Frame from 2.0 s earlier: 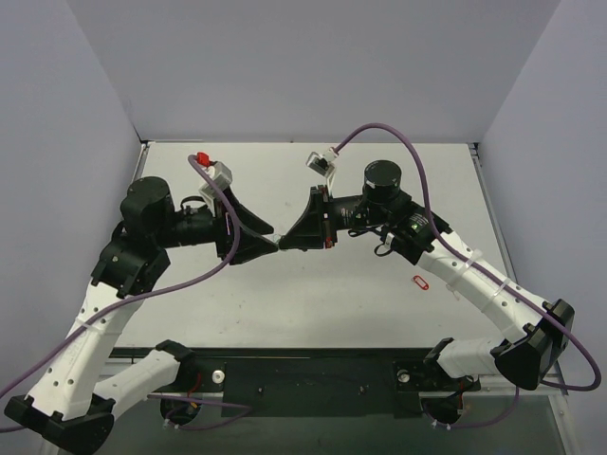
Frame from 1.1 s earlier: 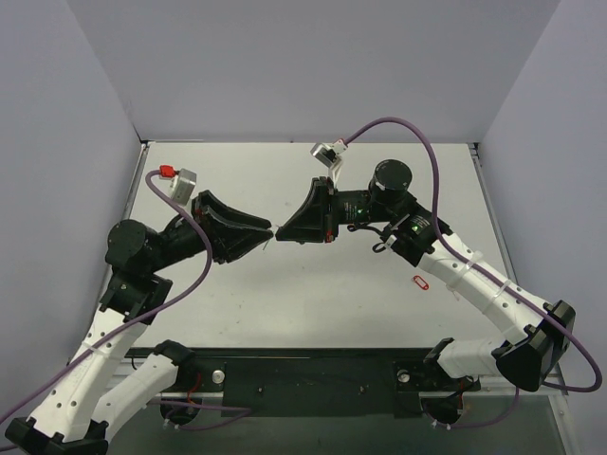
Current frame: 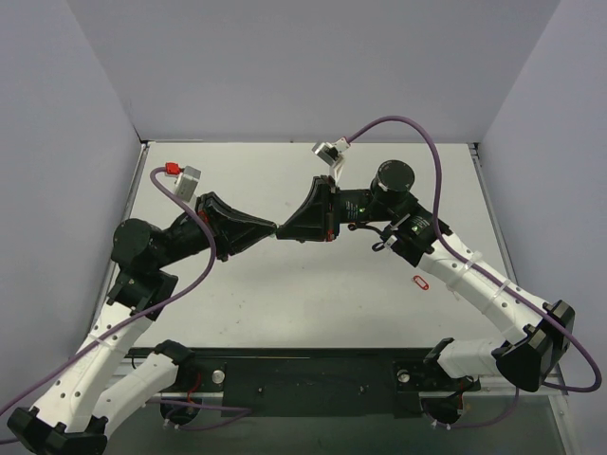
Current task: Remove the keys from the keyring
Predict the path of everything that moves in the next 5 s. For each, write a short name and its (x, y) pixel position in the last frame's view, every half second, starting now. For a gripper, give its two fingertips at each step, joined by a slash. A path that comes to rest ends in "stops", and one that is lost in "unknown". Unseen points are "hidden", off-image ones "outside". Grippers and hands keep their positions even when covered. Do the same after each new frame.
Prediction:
green key tag: (274, 233) (274, 222) hidden hidden hidden hidden hidden (275, 232) (277, 235) (278, 245) (277, 254)
silver key: (289, 236) (289, 234) (290, 235) (291, 235) (290, 234) (290, 233) (291, 233) (291, 233) (291, 233) (291, 243) (289, 252)
thin metal keyring: (277, 227) (278, 227) (279, 228) (280, 229) (280, 229) (280, 228) (279, 227) (279, 226) (278, 226) (279, 235) (278, 244)
robot's left gripper: (275, 226)/(275, 226) (277, 225)/(277, 225) (277, 224)/(277, 224) (277, 225)/(277, 225) (277, 225)/(277, 225) (276, 224)/(276, 224) (276, 221)/(276, 221) (276, 221)/(276, 221) (277, 220)/(277, 220) (280, 231)/(280, 231) (279, 244)/(279, 244)
robot's right gripper: (276, 235)/(276, 233) (277, 235)/(277, 232) (280, 231)/(280, 228) (283, 223)/(283, 220) (282, 226)/(284, 218) (282, 225)/(283, 220) (281, 225)/(281, 222) (281, 225)/(281, 223) (279, 224)/(279, 223) (279, 233)/(279, 232) (279, 247)/(279, 246)

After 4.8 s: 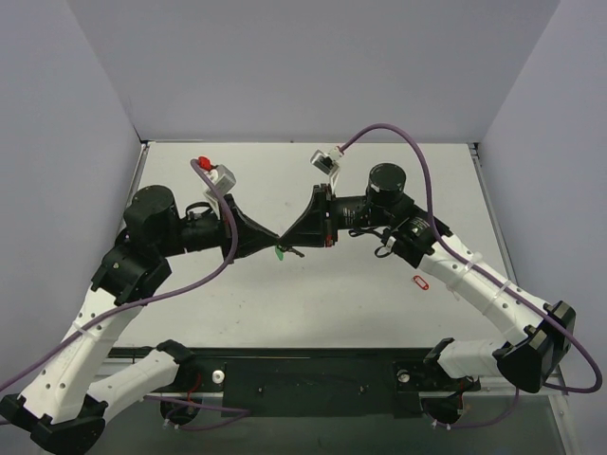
green key tag: (279, 252) (274, 258) (269, 264) (269, 254) (266, 248) (264, 246) (264, 246) (266, 249) (267, 250) (269, 254) (272, 259)
silver key: (291, 250) (286, 256) (282, 262) (282, 256) (279, 251) (277, 248) (278, 248) (279, 250) (281, 253) (281, 258) (283, 265)
thin metal keyring: (279, 242) (276, 248) (274, 253) (269, 246) (266, 240) (265, 237) (266, 236) (268, 238) (271, 240) (273, 244) (277, 250)
robot's left gripper: (280, 239)/(280, 239) (278, 247)/(278, 247) (272, 232)/(279, 243) (250, 226)/(260, 236) (251, 227)/(258, 234) (257, 229)/(260, 233) (263, 229)/(263, 229) (267, 233)/(267, 233) (272, 235)/(272, 235) (275, 240)/(275, 240) (280, 246)/(280, 246)
robot's right gripper: (279, 242)/(279, 241) (278, 250)/(279, 249) (273, 252)/(273, 251) (272, 248)/(272, 247) (269, 240)/(269, 239) (268, 238)/(268, 237) (269, 237)/(269, 236) (270, 240)/(270, 239) (272, 242)/(272, 241) (274, 248)/(274, 247) (276, 254)/(276, 253)

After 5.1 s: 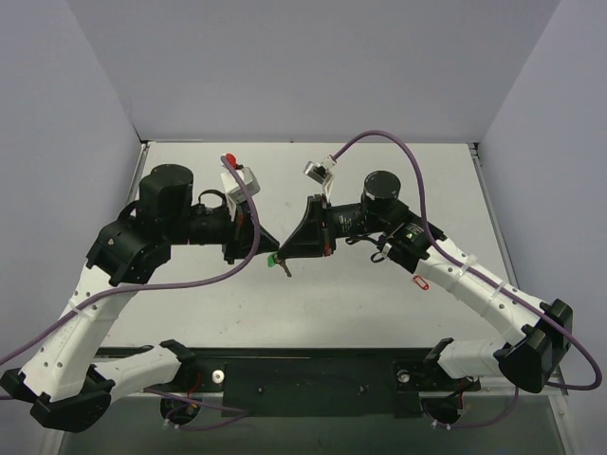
green key tag: (272, 260) (270, 252) (267, 248) (267, 245) (265, 242) (264, 241) (263, 243) (257, 225) (255, 218) stops
silver key: (284, 265) (280, 258) (274, 255) (271, 253) (270, 251) (269, 250) (269, 249) (263, 232) (260, 224) stops
thin metal keyring: (277, 250) (275, 244) (271, 242) (269, 239) (267, 236) (268, 233) (267, 232) (260, 218) (256, 210) stops
robot's left gripper: (280, 247)/(280, 247) (272, 233)/(276, 238) (264, 222)/(275, 234) (262, 222)/(272, 235) (261, 223)/(267, 232) (266, 220)/(271, 226) (266, 224)/(266, 224) (256, 207)/(256, 207) (251, 200)/(251, 200) stops
robot's right gripper: (276, 255)/(276, 254) (274, 247)/(274, 246) (272, 245)/(272, 243) (270, 244)/(270, 242) (269, 238)/(269, 237) (270, 238)/(269, 237) (269, 237)/(269, 236) (268, 225)/(266, 219) (261, 214)/(259, 211) (257, 214)/(255, 212) (255, 213)/(254, 213)

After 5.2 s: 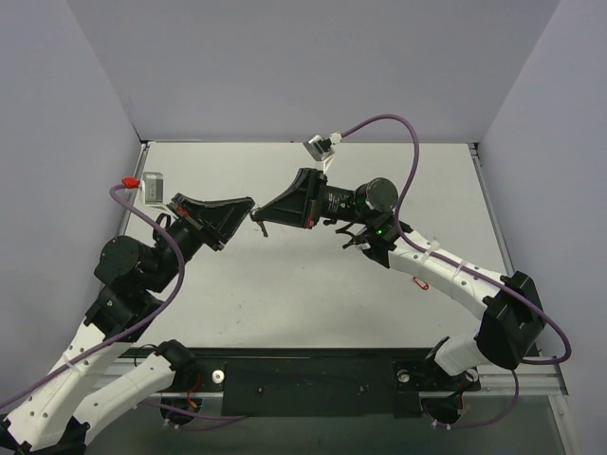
green key tag: (253, 214) (257, 225) (258, 235) (257, 242) (259, 241) (256, 239) (257, 241) (258, 242) (261, 243) (264, 245) (266, 247)
silver key: (259, 222) (267, 232) (269, 243) (268, 249) (266, 248) (266, 247) (267, 248) (269, 249) (271, 250) (274, 251) (276, 253)
thin metal keyring: (254, 209) (262, 216) (265, 228) (264, 235) (262, 233) (260, 232) (260, 233) (260, 233) (263, 233) (267, 235) (269, 237)
robot's left gripper: (252, 199)/(252, 199) (263, 209)/(263, 209) (271, 222)/(271, 222) (271, 229)/(271, 229) (256, 211)/(273, 230) (233, 211)/(250, 225) (224, 211)/(248, 218) (213, 222)/(237, 231) (242, 212)/(257, 220) (256, 217)/(262, 223) (262, 222)/(266, 228)
robot's right gripper: (255, 214)/(254, 214) (260, 225)/(260, 224) (263, 237)/(263, 236) (263, 244)/(262, 243) (259, 239)/(259, 238) (259, 239)/(259, 238) (262, 241)/(261, 239) (262, 241)/(262, 240) (264, 241)/(263, 240) (270, 244)/(269, 242) (270, 246)/(270, 245)

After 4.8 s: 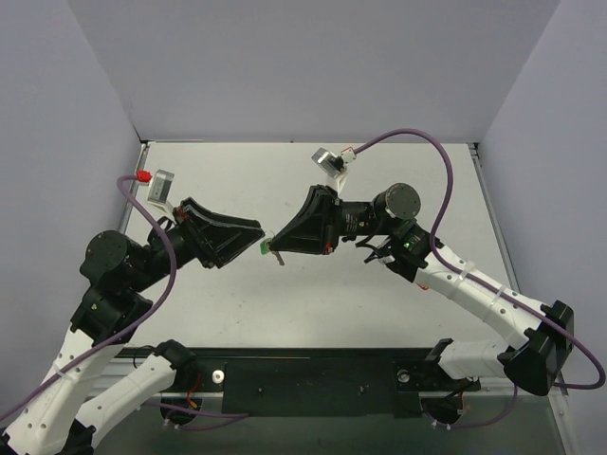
green key tag: (266, 246) (266, 247) (267, 247) (266, 248) (264, 252) (258, 257) (263, 266) (268, 277) (268, 283) (270, 289) (271, 288)
silver key: (276, 253) (276, 253) (276, 253) (276, 255) (276, 258) (276, 261) (279, 271) (281, 281) (283, 289) stops
thin metal keyring: (268, 237) (269, 237) (269, 237) (269, 238) (269, 243) (269, 249) (271, 257) (273, 268) (273, 278) stops
robot's left gripper: (258, 222)/(263, 228) (266, 224)/(268, 228) (266, 225)/(267, 228) (267, 230)/(268, 230) (268, 234)/(268, 234) (269, 243)/(269, 243) (272, 250)/(272, 250) (275, 264)/(275, 264) (275, 275)/(275, 275) (276, 284)/(276, 284) (270, 268)/(276, 278)
robot's right gripper: (270, 245)/(269, 243) (270, 246)/(270, 245) (270, 246)/(269, 244) (270, 246)/(269, 245) (271, 249)/(270, 248) (271, 253)/(271, 252) (272, 262)/(271, 260) (275, 274)/(275, 273) (275, 283)/(275, 281) (277, 290)/(277, 289) (274, 286)/(275, 285)

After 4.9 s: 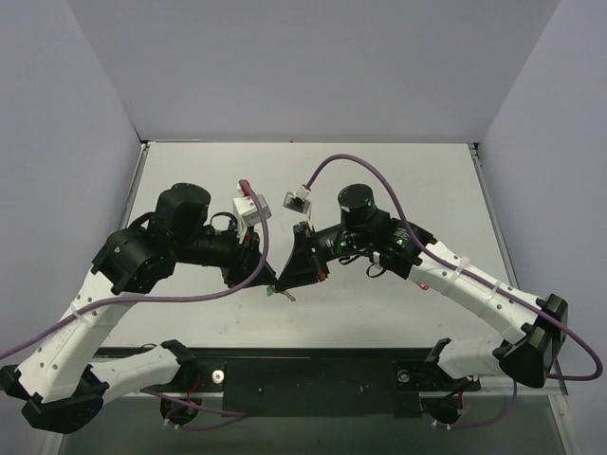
green key tag: (271, 290) (268, 280) (264, 269) (263, 263) (262, 261) (262, 259) (260, 259) (260, 259) (261, 261) (262, 271) (260, 274)
silver key: (285, 292) (280, 283) (275, 274) (274, 269) (273, 267) (272, 266) (271, 265) (271, 265) (273, 267) stops
thin metal keyring: (275, 283) (271, 272) (268, 261) (266, 255) (266, 253) (266, 250) (266, 249) (266, 249) (267, 251) (265, 259) (264, 262)
robot's left gripper: (274, 275)/(276, 280) (254, 241)/(272, 261) (251, 245)/(263, 254) (258, 237)/(263, 242) (260, 241)/(264, 245) (264, 237)/(265, 239) (266, 237)/(266, 238) (268, 238)/(268, 238) (269, 241)/(269, 241) (267, 253)/(267, 253) (265, 254)/(265, 254)
robot's right gripper: (275, 288)/(275, 287) (271, 279)/(271, 278) (266, 267)/(266, 266) (267, 262)/(267, 260) (266, 259)/(266, 257) (266, 258)/(265, 256) (266, 258)/(265, 256) (266, 258)/(266, 256) (266, 260)/(266, 258) stops

